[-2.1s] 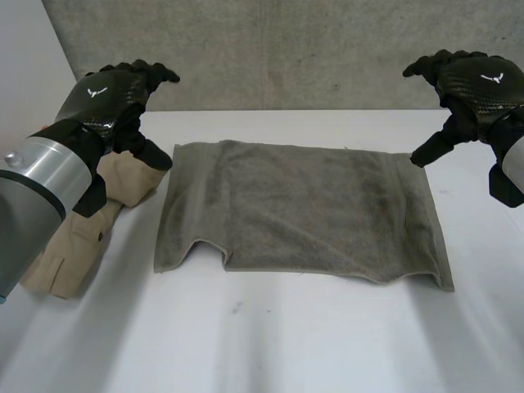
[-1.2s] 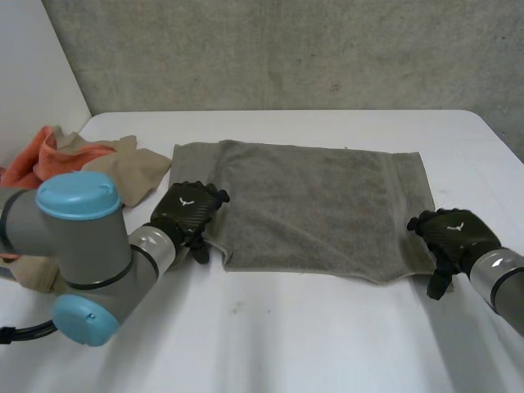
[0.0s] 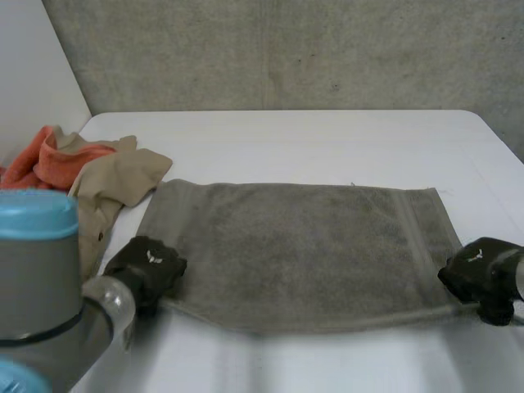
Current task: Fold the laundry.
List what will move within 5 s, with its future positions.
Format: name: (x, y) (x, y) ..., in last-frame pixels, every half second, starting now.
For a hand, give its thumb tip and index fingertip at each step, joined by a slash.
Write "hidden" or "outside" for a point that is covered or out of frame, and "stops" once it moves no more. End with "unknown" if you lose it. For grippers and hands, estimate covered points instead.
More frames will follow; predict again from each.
gray towel: (303, 256) (314, 244) (314, 244) (315, 232) (312, 197) (299, 78) (301, 191) (313, 206) (325, 222) (332, 228) (337, 227)
left robot hand: (165, 301)/(183, 273) (191, 247)/(208, 228) (151, 255)/(167, 227) (131, 241)/(154, 212) (164, 169)/(176, 147) (156, 93)/(168, 62) (173, 223)/(193, 190) (184, 204)/(202, 171) (195, 185)/(211, 151) (192, 189)/(210, 142) (181, 209)/(202, 141)
right robot hand: (488, 318)/(452, 291) (453, 273)/(425, 251) (466, 290)/(434, 258) (508, 274)/(468, 239) (484, 186)/(457, 161) (480, 80)/(466, 56) (446, 235)/(423, 208) (450, 218)/(429, 182) (455, 200)/(435, 156) (479, 204)/(466, 161) (517, 222)/(512, 186)

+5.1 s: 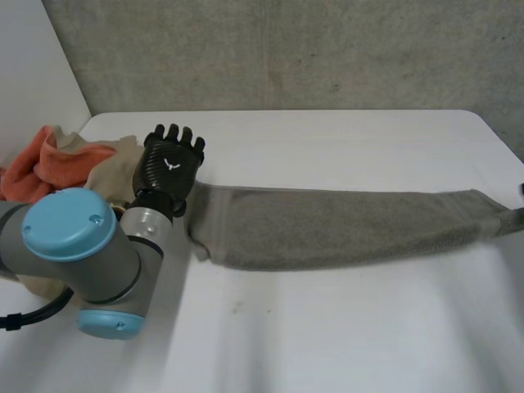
gray towel: (337, 227) (338, 228) (338, 228) (338, 228) (372, 231) (360, 233) (348, 234) (336, 236) (304, 234) (295, 235) (291, 238)
left robot hand: (179, 213)/(201, 141) (176, 221)/(197, 147) (174, 228)/(194, 153) (174, 231)/(195, 155) (174, 232)/(195, 155) (203, 233)/(226, 158) (231, 235)/(257, 161) (259, 237)/(287, 165) (213, 219)/(234, 139) (219, 232)/(239, 157) (239, 252)/(259, 185)
right robot hand: (522, 226)/(522, 191) (518, 244)/(506, 199) (512, 262)/(490, 208) (513, 256)/(501, 231) outside outside outside (429, 269)/(404, 237) (315, 263)/(284, 203) (304, 261)/(276, 196) (318, 259)/(297, 196)

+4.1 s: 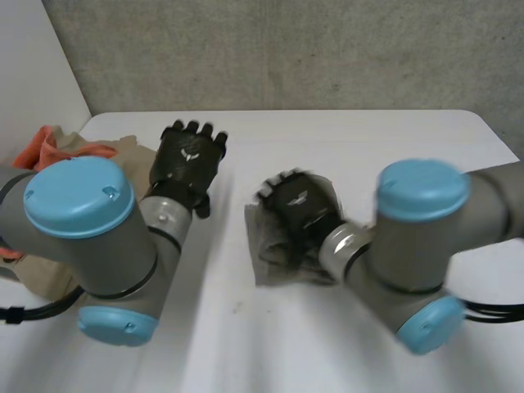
gray towel: (297, 233) (294, 236) (291, 238) (287, 241) (289, 240) (292, 236) (305, 220) (317, 205) (343, 191) (418, 182) (494, 173)
left robot hand: (204, 215)/(224, 134) (223, 236)/(243, 162) (242, 256)/(263, 190) (253, 278)/(277, 217) (265, 237)/(307, 167) (275, 205)/(329, 127) (272, 207)/(322, 129) (269, 208)/(315, 131) (268, 210)/(310, 133) (273, 212)/(315, 134) (278, 214)/(321, 135)
right robot hand: (292, 262)/(260, 196) (307, 260)/(280, 196) (321, 259)/(301, 196) (328, 265)/(311, 203) (335, 280)/(325, 216) (341, 285)/(338, 221) (346, 251)/(344, 198) (351, 217)/(350, 175) (355, 189)/(355, 156) outside outside

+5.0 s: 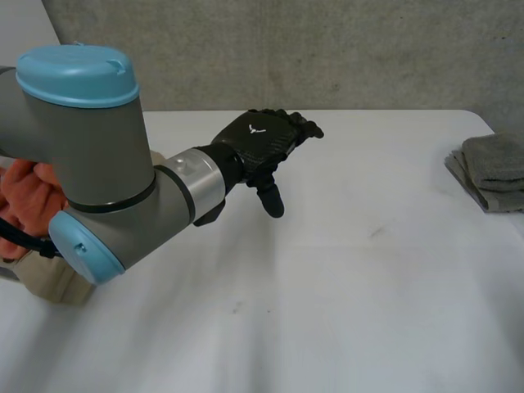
orange towel: (43, 185) (60, 179) (77, 173) (116, 185) (194, 237) (194, 237) (224, 240) (299, 247) (314, 248) stops
left robot hand: (278, 214)/(321, 135) (224, 191)/(257, 124) (171, 167)/(193, 112) (174, 180)/(194, 127) (253, 252)/(289, 176) (152, 227)/(179, 168) (176, 243)/(202, 194) (287, 236)/(324, 156) (186, 260)/(214, 193) (144, 246)/(159, 206) (162, 245)/(184, 203)
right robot hand: outside outside outside (356, 261)/(325, 193) (366, 268)/(335, 197) (335, 316)/(296, 244) (330, 307)/(297, 234) (383, 243)/(358, 166) (382, 244)/(360, 170) (379, 257)/(356, 183) (382, 261)/(356, 187)

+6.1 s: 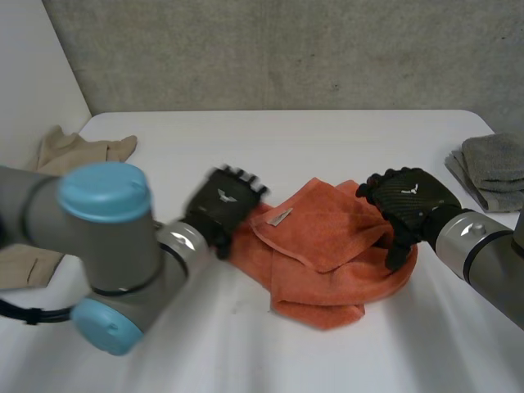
orange towel: (314, 248) (314, 248) (314, 248) (313, 242) (304, 212) (277, 186) (233, 183) (251, 173) (311, 160) (244, 210) (229, 197)
left robot hand: (222, 256)/(266, 190) (273, 243)/(308, 197) (282, 242)/(313, 204) (266, 200)/(294, 163) (208, 144)/(233, 102) (153, 108)/(174, 63) (133, 88)/(150, 46) (117, 78)/(133, 35) (104, 75)/(120, 29) (126, 117)/(145, 75) (120, 95)/(137, 52)
right robot hand: (391, 267)/(359, 193) (407, 294)/(376, 221) (421, 287)/(403, 216) (397, 253)/(396, 207) (343, 177)/(335, 150) (313, 154)/(293, 121) (329, 239)/(310, 183) (377, 220)/(359, 169) (445, 131)/(429, 104) (340, 196)/(309, 137) (349, 292)/(332, 224)

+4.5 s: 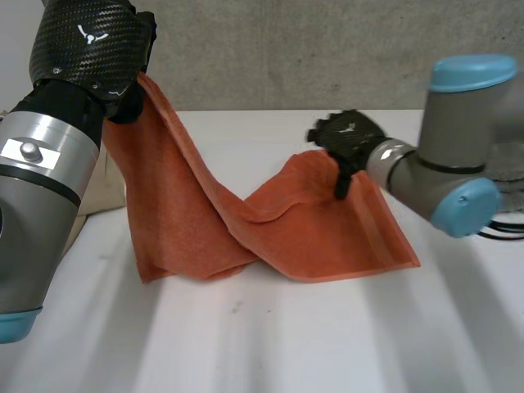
orange towel: (244, 210) (229, 197) (224, 186) (219, 182) (266, 213) (296, 157) (299, 173) (297, 214) (297, 239) (299, 240) (303, 222)
left robot hand: (126, 117)/(145, 75) (120, 95)/(137, 52) (125, 79)/(142, 34) (100, 80)/(116, 36) (94, 150)/(114, 111) (127, 81)/(141, 54) (128, 131)/(146, 103) (119, 222)/(144, 189) (121, 265)/(151, 227) (124, 257)/(151, 219) (120, 213)/(142, 177)
right robot hand: (340, 196)/(309, 137) (349, 292)/(332, 224) (286, 279)/(282, 210) (361, 240)/(362, 209) (471, 185)/(461, 168) (464, 79)/(451, 53) (462, 125)/(446, 99) (468, 211)/(449, 189) (464, 268)/(443, 242) (480, 300)/(456, 262) (480, 235)/(458, 211)

